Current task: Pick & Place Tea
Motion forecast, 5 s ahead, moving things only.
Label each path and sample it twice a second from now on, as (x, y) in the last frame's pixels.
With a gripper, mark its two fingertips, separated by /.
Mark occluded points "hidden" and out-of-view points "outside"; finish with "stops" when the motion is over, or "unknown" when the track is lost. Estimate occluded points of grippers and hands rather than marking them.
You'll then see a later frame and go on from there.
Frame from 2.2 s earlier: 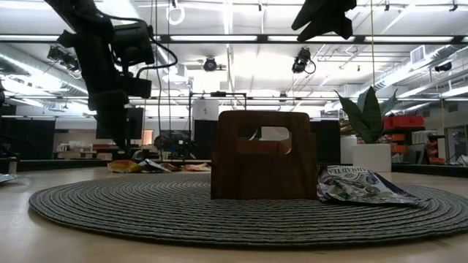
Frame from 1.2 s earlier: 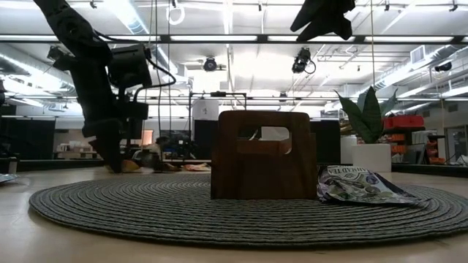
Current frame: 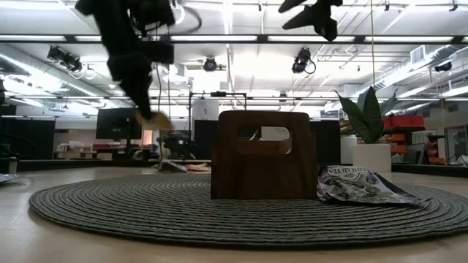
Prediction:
yellow tea packet: (153, 121) (188, 64) (201, 47) (214, 29) (225, 14) (229, 15) (245, 24) (261, 39) (256, 54) (252, 69) (248, 91)
robot's left gripper: (152, 114)/(152, 114) (183, 60)/(183, 60) (198, 40)/(198, 40) (210, 24)/(210, 24) (217, 16)/(217, 16) (219, 13)/(218, 13) (207, 30)/(207, 28) (208, 36)/(210, 32) (181, 19)/(183, 14) (158, 5)/outside (150, 9)/(150, 3)
robot's right gripper: (279, 12)/(283, 27) (274, 1)/(277, 19) (247, 13)/(251, 31) (235, 15)/(238, 33) (237, 13)/(240, 31) (239, 18)/(239, 19) (256, 21)/(256, 21) (282, 26)/(282, 26) (286, 24)/(286, 24) (270, 40)/(270, 40) (258, 79)/(258, 79)

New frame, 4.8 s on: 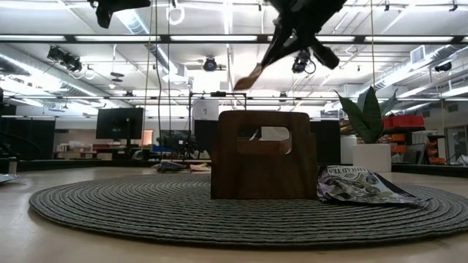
yellow tea packet: (249, 78) (248, 111) (247, 135) (246, 139) (246, 141) (246, 141) (246, 142) (246, 142) hidden hidden hidden
robot's left gripper: (151, 5)/outside (149, 10)/(150, 4) (150, 15)/(151, 9) (153, 17)/(153, 12) (152, 18)/(153, 12) (152, 18)/(153, 12) (151, 22)/(152, 16) (150, 24)/(151, 18) (150, 24)/(151, 19) (150, 25)/(151, 19) (150, 34)/(152, 29)
robot's right gripper: (262, 65)/(262, 65) (255, 103)/(255, 103) (256, 118)/(256, 118) (254, 117)/(258, 119) (229, 83)/(240, 94) (235, 96)/(236, 96) (224, 117)/(224, 117) (228, 134)/(228, 134) (237, 151)/(237, 151) (232, 133)/(232, 133) (218, 69)/(219, 71)

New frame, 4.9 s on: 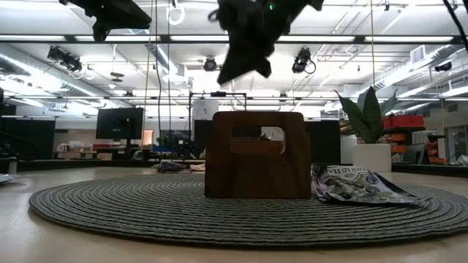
pink and cream tea packet: (200, 167) (200, 167) (200, 167) (200, 167) (200, 167) (200, 167) (200, 167) (200, 167) (202, 165) (205, 151) (216, 122)
robot's left gripper: (150, 29)/(151, 23) (165, 64)/(168, 59) (175, 104)/(184, 93) (180, 140)/(193, 127) (186, 159)/(200, 147) (178, 167)/(193, 158) (180, 168)/(194, 160) (187, 167)/(188, 166) (190, 161)/(190, 161) (194, 146)/(194, 146) (206, 115)/(206, 115)
robot's right gripper: (219, 81)/(220, 82) (226, 29)/(230, 40) outside/(264, 17) outside/(274, 16) outside/(274, 16) (270, 2)/(275, 20) (270, 6)/(275, 23) (274, 17)/(280, 33) (276, 21)/(283, 36) (276, 25)/(283, 39) (266, 36)/(271, 51)

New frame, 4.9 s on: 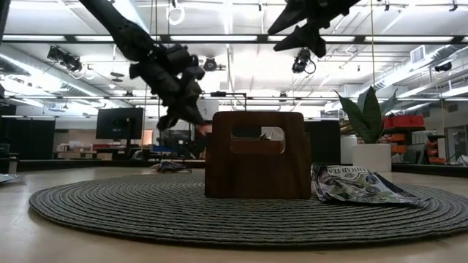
pink and cream tea packet: (214, 129) (228, 91) (238, 68) (243, 60) (244, 56) (252, 49) (261, 43) (268, 47) (260, 78) (253, 103) (251, 117)
robot's left gripper: (204, 123)/(204, 123) (212, 84)/(212, 84) (222, 66)/(222, 66) (226, 60)/(226, 60) (228, 57)/(228, 57) (227, 60)/(228, 56) (216, 56)/(217, 52) (190, 22)/(191, 19) (174, 23)/(175, 20) (175, 25)/(175, 22) (174, 28)/(174, 25)
robot's right gripper: (269, 34)/(274, 49) (258, 42)/(262, 58) (251, 55)/(256, 71) (252, 49)/(255, 67) (252, 51)/(252, 53) (254, 50)/(254, 50) (271, 35)/(271, 35) (282, 35)/(282, 35) (271, 68)/(271, 68) (261, 97)/(261, 97) (261, 124)/(261, 124)

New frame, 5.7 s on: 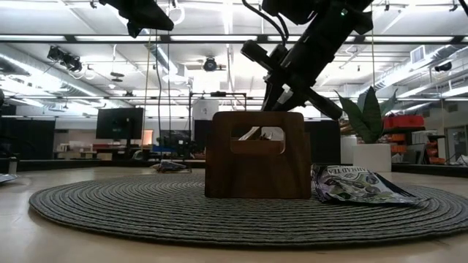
robot's right gripper: (258, 123)/(259, 124) (252, 117)/(263, 125) (243, 83)/(251, 92) (252, 101)/(252, 101) (241, 120)/(241, 120) (242, 141)/(242, 141) (240, 154)/(240, 154) (229, 131)/(229, 131) (214, 75)/(214, 75) (225, 6)/(225, 6) (317, 2)/(317, 2)

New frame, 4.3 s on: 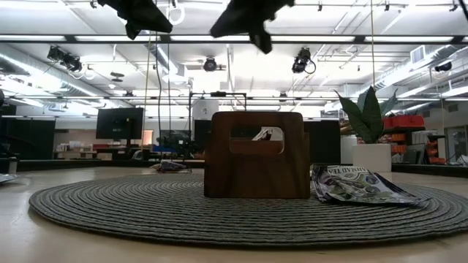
purple Ahmad Tea packet: (365, 186) (365, 186) (365, 186) (365, 186) (365, 186) (364, 185) (361, 185) (360, 173) (366, 87) (340, 26) (317, 11)
robot's left gripper: (171, 32)/(171, 29) (171, 32)/(171, 28) (171, 32)/(172, 29) (171, 33)/(172, 29) (170, 33)/(172, 29) (170, 33)/(171, 29) (170, 33)/(172, 29) (170, 33)/(172, 29) (172, 16)/(172, 11) (196, 16)/outside (225, 30)/outside
robot's right gripper: (213, 34)/(213, 34) (271, 7)/(271, 7) (398, 35)/(397, 44) (420, 67)/(415, 109) (409, 127)/(408, 164) (379, 153)/(383, 188) (359, 171)/(364, 189) (380, 184)/(380, 184) (403, 93)/(403, 93) (336, 22)/(336, 22) (314, 16)/(314, 16)

